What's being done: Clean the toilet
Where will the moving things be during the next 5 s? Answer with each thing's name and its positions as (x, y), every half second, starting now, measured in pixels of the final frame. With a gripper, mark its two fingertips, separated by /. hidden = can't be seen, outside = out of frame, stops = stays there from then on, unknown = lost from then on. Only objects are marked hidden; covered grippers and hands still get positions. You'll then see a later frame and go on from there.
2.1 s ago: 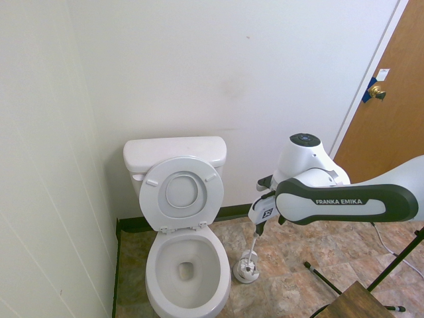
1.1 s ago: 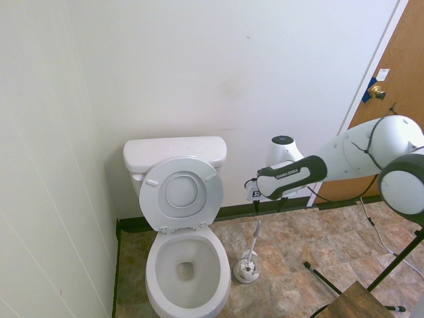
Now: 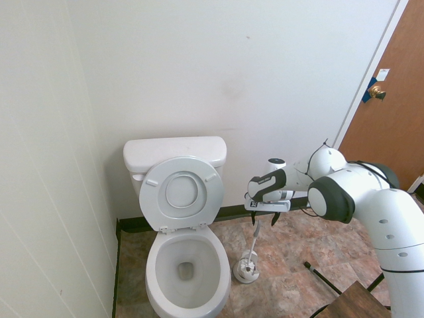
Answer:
white toilet brush: (252, 252) (252, 252) (252, 252) (252, 252) (251, 252) (252, 252) (253, 255) (255, 259) (262, 255) (263, 240) (259, 222)
robot gripper: (254, 225)/(272, 226) (250, 230)/(268, 231) (249, 232)/(267, 233) (250, 232)/(264, 233) (253, 232)/(261, 232) (255, 232)/(260, 232) (257, 240)/(262, 240) (260, 249)/(266, 249) (268, 247)/(274, 247) (270, 231)/(276, 230) (268, 211)/(274, 210)

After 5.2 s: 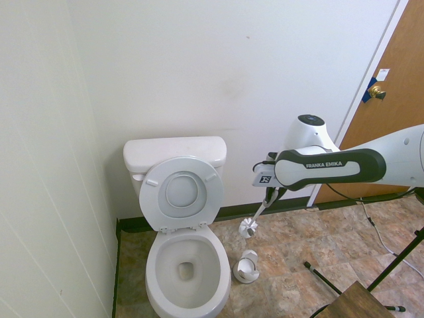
white toilet brush: (257, 215) (243, 217) (221, 221) (194, 234) (180, 244) (176, 250) (171, 259) (177, 275) (191, 278) (204, 266) (204, 257)
robot gripper: (267, 203)/(274, 201) (253, 204)/(261, 203) (226, 208)/(233, 207) (194, 223)/(200, 222) (177, 232)/(183, 232) (171, 237)/(177, 236) (164, 248)/(170, 247) (170, 264)/(176, 262) (187, 268)/(193, 266) (205, 259)/(211, 258) (204, 243)/(210, 242)

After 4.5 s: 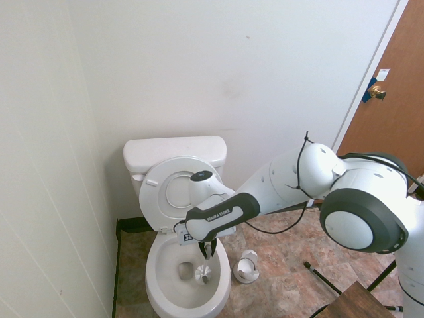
white toilet brush: (205, 266) (204, 257) (203, 248) (189, 242) (181, 235) (191, 223) (233, 206) (262, 227) (267, 241) (262, 241) (258, 246)
robot gripper: (206, 258)/(212, 257) (204, 241)/(210, 241) (203, 225)/(208, 225) (187, 221)/(193, 220) (179, 214)/(184, 213) (188, 200)/(193, 200) (233, 181)/(239, 181) (266, 203)/(272, 203) (272, 218)/(278, 218) (265, 219)/(271, 219) (262, 224)/(267, 224)

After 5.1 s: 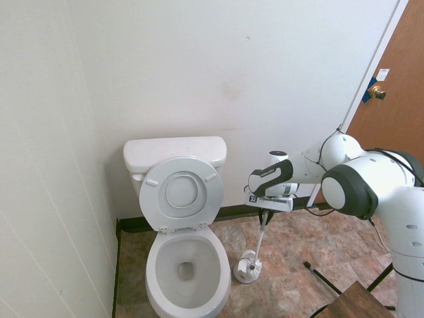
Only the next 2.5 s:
white toilet brush: (258, 248) (258, 249) (258, 242) (260, 240) (258, 246) (255, 250)
robot gripper: (261, 225)/(266, 225) (261, 223)/(265, 223) (262, 217)/(266, 217) (264, 216)/(268, 216) (262, 224)/(267, 224) (258, 226)/(263, 227)

